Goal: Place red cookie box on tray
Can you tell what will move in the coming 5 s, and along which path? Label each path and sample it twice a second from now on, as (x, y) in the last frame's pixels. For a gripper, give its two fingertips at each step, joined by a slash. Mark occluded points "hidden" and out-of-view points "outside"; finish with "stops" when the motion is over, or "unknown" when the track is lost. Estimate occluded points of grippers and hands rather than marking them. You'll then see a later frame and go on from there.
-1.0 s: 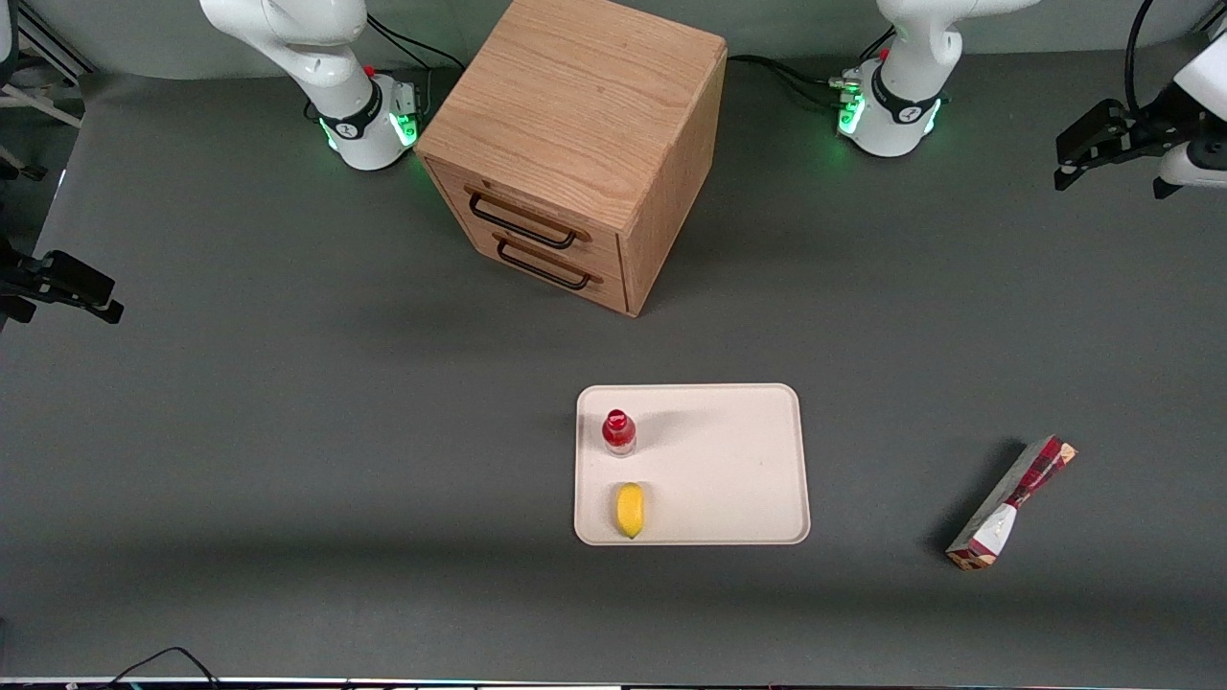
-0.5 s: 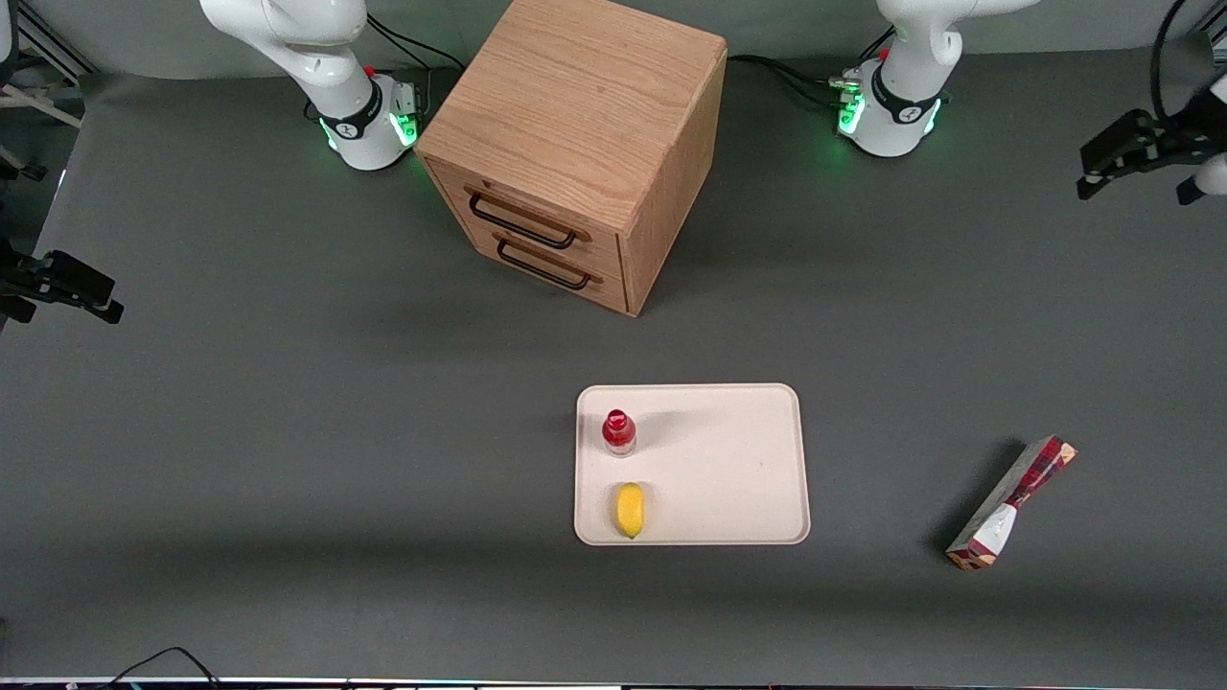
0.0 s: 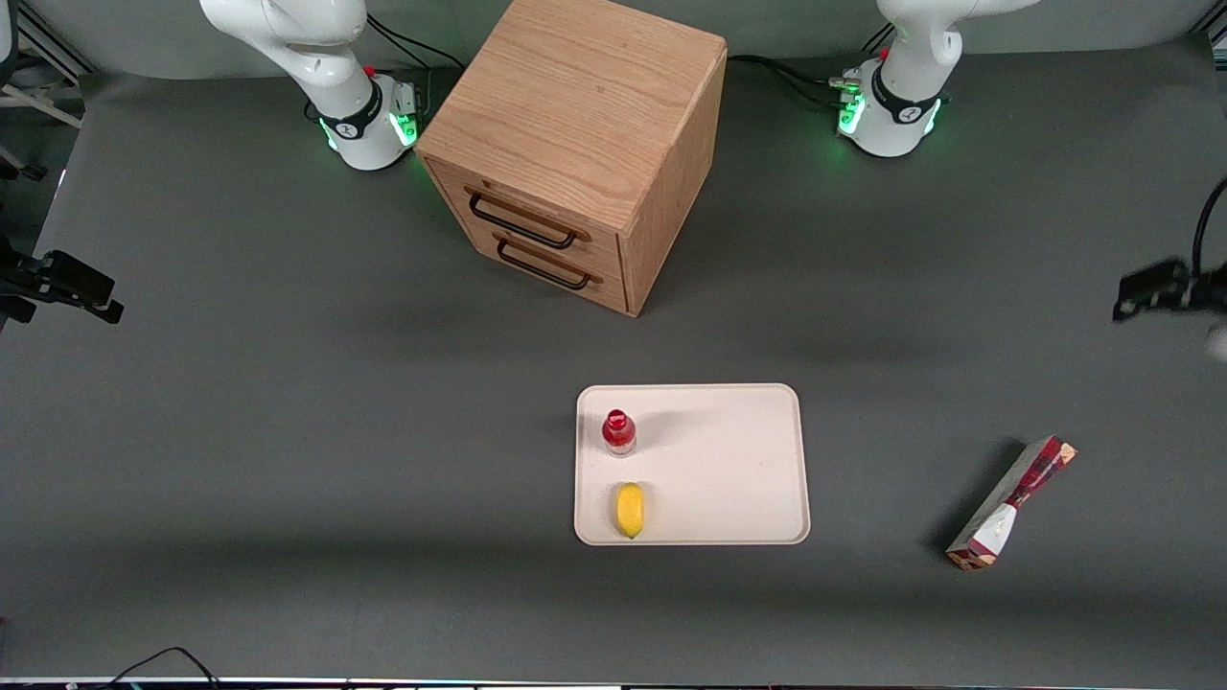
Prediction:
red cookie box: (1010, 502) (1010, 502) (1010, 502) (1010, 502) (1030, 484) (1047, 424) (981, 416) (871, 436) (782, 452) stops
gripper: (1118, 314)/(1206, 336) (1028, 443)/(1089, 476) (992, 483)/(1045, 517) (990, 499)/(1009, 511) (1028, 497)/(1032, 499) (1067, 431)/(1072, 432) (874, 394)/(880, 394) (786, 438)/(791, 439) (771, 459)/(783, 461) (796, 458)/(854, 462) (983, 352)/(1070, 362)

